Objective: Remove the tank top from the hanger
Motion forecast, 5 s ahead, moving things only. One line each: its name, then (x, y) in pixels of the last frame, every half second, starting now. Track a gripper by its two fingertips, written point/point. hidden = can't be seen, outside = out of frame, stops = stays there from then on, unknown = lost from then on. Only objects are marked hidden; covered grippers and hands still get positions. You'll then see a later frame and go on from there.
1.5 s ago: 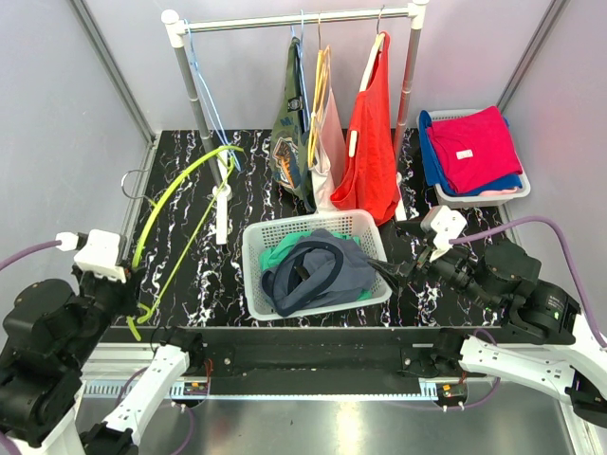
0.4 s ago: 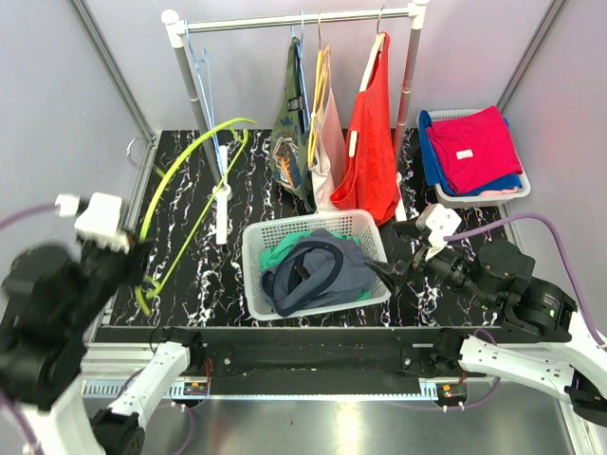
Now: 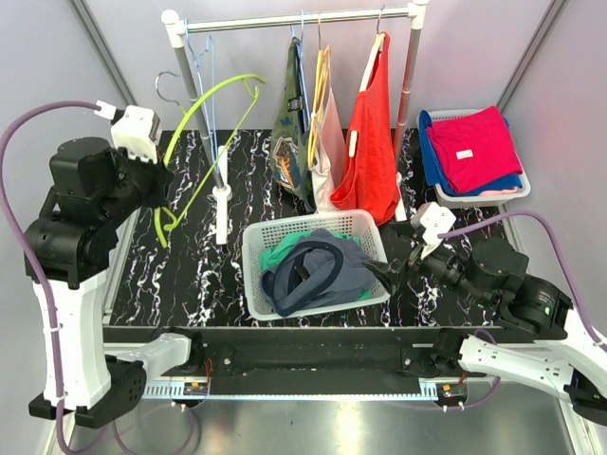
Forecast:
lime green hanger: (196, 148) (207, 122) (218, 97) (227, 79) (235, 79) (238, 85) (232, 90) (227, 93) (234, 84) stops
yellow-orange hanger: (319, 100) (319, 100) (319, 100) (319, 100) (319, 100) (319, 100) (319, 100) (320, 99) (323, 98) (336, 98) (339, 98)
robot's left gripper: (170, 174)/(172, 174) (191, 134)/(194, 134) (199, 119)/(201, 120) (199, 99)/(202, 100) (213, 98)/(215, 99) (218, 105)/(220, 106) (190, 103)/(227, 118) (145, 103)/(197, 117) (123, 125)/(179, 140) (134, 133)/(187, 149) (131, 140)/(184, 156)
robot's right gripper: (361, 258)/(387, 225) (358, 258)/(383, 225) (358, 259)/(383, 226) (363, 262)/(389, 229) (372, 263)/(398, 229) (373, 263)/(398, 230) (365, 258)/(391, 226) (268, 169)/(302, 139) (278, 129)/(311, 118) (304, 119)/(339, 112) (297, 136)/(323, 131)

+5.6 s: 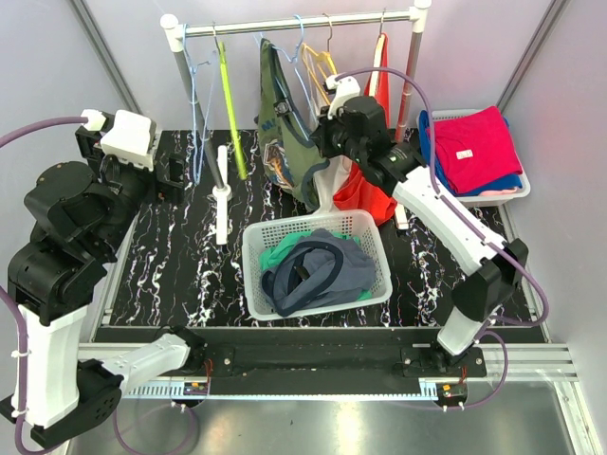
lime green hanger: (230, 107) (242, 86) (236, 93) (229, 99) (216, 98) (203, 97) (217, 95) (230, 96) (231, 100) (239, 93) (240, 91)
olive green printed tank top: (288, 138) (303, 142) (306, 148) (309, 153) (316, 150) (322, 147) (332, 149) (336, 183) (338, 242) (337, 266) (333, 270)
light blue wire hanger: (297, 83) (306, 71) (306, 81) (308, 90) (322, 76) (336, 62) (368, 59) (349, 82) (316, 158) (305, 209) (292, 221)
light blue wire hanger: (200, 104) (219, 98) (213, 101) (206, 104) (203, 100) (199, 97) (211, 97) (211, 99) (214, 104) (222, 101) (218, 99)
robot's left gripper: (133, 144)/(185, 160) (136, 145)/(187, 161) (137, 146)/(188, 162) (138, 146)/(189, 162) (140, 147)/(191, 163) (142, 147)/(192, 163) (143, 147)/(193, 164) (143, 147)/(193, 164) (147, 149)/(196, 168) (207, 191)/(232, 239) (252, 196)/(260, 233)
robot's right gripper: (316, 137)/(316, 137) (337, 119)/(337, 119) (343, 116)/(343, 116) (348, 138)/(348, 138) (423, 123)/(423, 123) (434, 124)/(434, 124) (476, 129)/(476, 129) (481, 134)/(481, 134) (393, 178)/(393, 178) (387, 226)/(387, 226) (372, 231)/(372, 231)

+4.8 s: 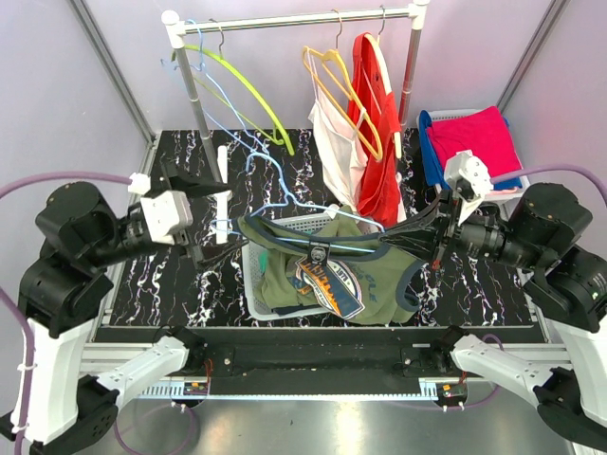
lime green hanger: (238, 93) (243, 89) (242, 91) (238, 94) (235, 97) (233, 99) (230, 99) (229, 98) (225, 94) (224, 92) (222, 90)
olive green printed tank top: (334, 269) (332, 270) (326, 269) (318, 264) (315, 262) (314, 259) (323, 256) (326, 253) (310, 248) (304, 248) (301, 258)
light blue wire hanger: (297, 218) (285, 224) (273, 226) (267, 219) (264, 216) (262, 214) (275, 209) (284, 193) (274, 167) (267, 170) (268, 196)
robot's left gripper: (234, 187)/(251, 238) (265, 203)/(268, 233) (270, 212)/(270, 223) (266, 211)/(266, 211) (258, 205)/(258, 205) (257, 205)/(257, 205) (256, 205)/(256, 205) (256, 204)/(256, 204) (228, 150)/(228, 150) (220, 152)/(220, 152) (249, 197)/(249, 197)
robot's right gripper: (379, 231)/(379, 231) (366, 233)/(366, 233) (359, 229)/(359, 229) (363, 218)/(382, 194) (378, 223)/(395, 209) (366, 222)/(366, 222) (407, 209)/(407, 209) (419, 205)/(419, 205) (389, 183)/(389, 183) (374, 221)/(394, 212) (418, 216)/(453, 191)

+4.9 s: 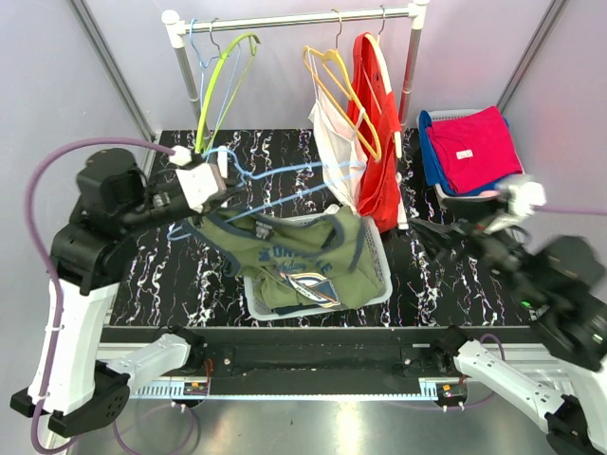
olive green printed tank top: (300, 257) (305, 263) (305, 264) (304, 265) (303, 265) (308, 265) (312, 266) (315, 266) (318, 266) stops
light blue wire hanger: (267, 189) (271, 221) (276, 226) (280, 230) (286, 234) (316, 240) (354, 256) (382, 255) (402, 231) (369, 182) (335, 129)
robot's left gripper: (245, 186)/(245, 186) (257, 216)/(257, 216) (265, 232)/(265, 232) (270, 227)/(270, 227) (273, 225)/(273, 225) (269, 197)/(270, 247) (261, 228)/(264, 271) (270, 250)/(272, 269) (279, 268)/(280, 284) (279, 279)/(279, 304) (266, 263)/(267, 299)
robot's right gripper: (408, 217)/(440, 198) (376, 225)/(402, 193) (354, 245)/(363, 211) (348, 253)/(354, 220) (346, 238)/(346, 235) (369, 243)/(369, 243) (417, 275)/(417, 275) (441, 275)/(441, 275) (453, 260)/(453, 260) (404, 203)/(404, 203) (360, 145)/(360, 145)

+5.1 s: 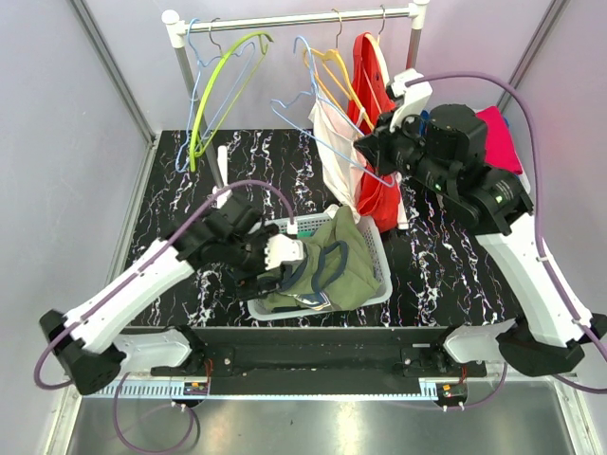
lime green hanger: (223, 90) (221, 91) (223, 92) (224, 91) (225, 92) (228, 96) (229, 96) (228, 96) (231, 99) (235, 98) (240, 98)
light blue wire hanger: (332, 123) (312, 93) (300, 80) (290, 82) (278, 89) (275, 94) (273, 95) (271, 96) stops
yellow-orange hanger: (343, 97) (343, 97) (343, 97) (343, 97) (343, 97) (343, 97) (343, 97) (341, 93) (335, 86) (338, 71) (359, 75)
white camisole: (340, 152) (340, 152) (340, 152) (340, 152) (340, 152) (340, 152) (340, 152) (339, 152) (334, 149) (333, 141) (346, 141)
robot's left gripper: (265, 261)/(266, 297) (240, 210)/(254, 256) (231, 211)/(248, 254) (214, 192)/(239, 235) (218, 181)/(245, 221) (213, 180)/(242, 219) (212, 182)/(240, 221) (210, 185)/(239, 224) stops
robot's right gripper: (359, 142)/(359, 142) (337, 113)/(337, 113) (328, 99)/(328, 99) (324, 103)/(324, 103) (290, 119)/(300, 115) (304, 108)/(329, 100) (345, 97)/(374, 90) (339, 119)/(365, 112) (354, 134)/(355, 134) (354, 123)/(354, 123) (386, 128)/(386, 128)

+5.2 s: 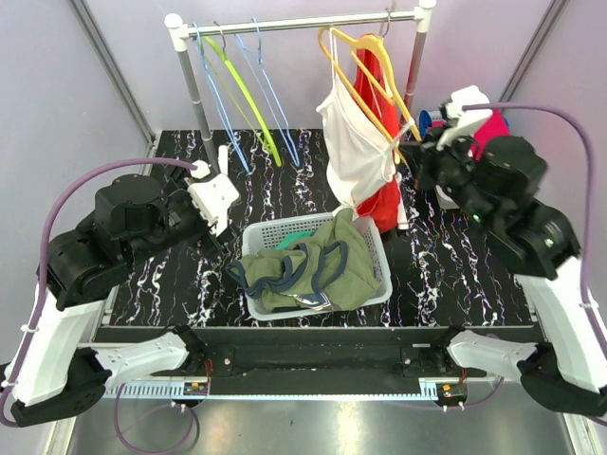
lime green hanger: (243, 100) (240, 98) (236, 97) (233, 98) (233, 99) (231, 100) (228, 99) (225, 97) stops
light blue wire hanger: (221, 103) (220, 103) (212, 103) (206, 102) (214, 102) (214, 101) (212, 101) (209, 101) (207, 101) stops
yellow-orange hanger: (372, 88) (464, 34) (364, 101) (322, 189) (308, 214) (301, 224) (296, 222) (294, 212) stops
white camisole: (356, 147) (384, 112) (361, 179) (324, 239) (316, 253) (313, 257) (310, 256) (308, 253) stops
robot's left gripper: (209, 186)/(237, 226) (213, 186)/(240, 225) (211, 186)/(239, 225) (213, 177)/(238, 224) (237, 193)/(246, 250) (272, 191)/(274, 237) (274, 210)/(274, 221) (274, 211)/(274, 211) stops
robot's right gripper: (405, 143)/(405, 143) (470, 124)/(470, 124) (422, 177)/(422, 177) (397, 238)/(397, 238) (385, 250)/(385, 250) (377, 254)/(377, 254) (374, 245)/(374, 245) (385, 223)/(407, 200) (385, 230)/(391, 224) (350, 228)/(360, 213) (344, 210)/(346, 208)

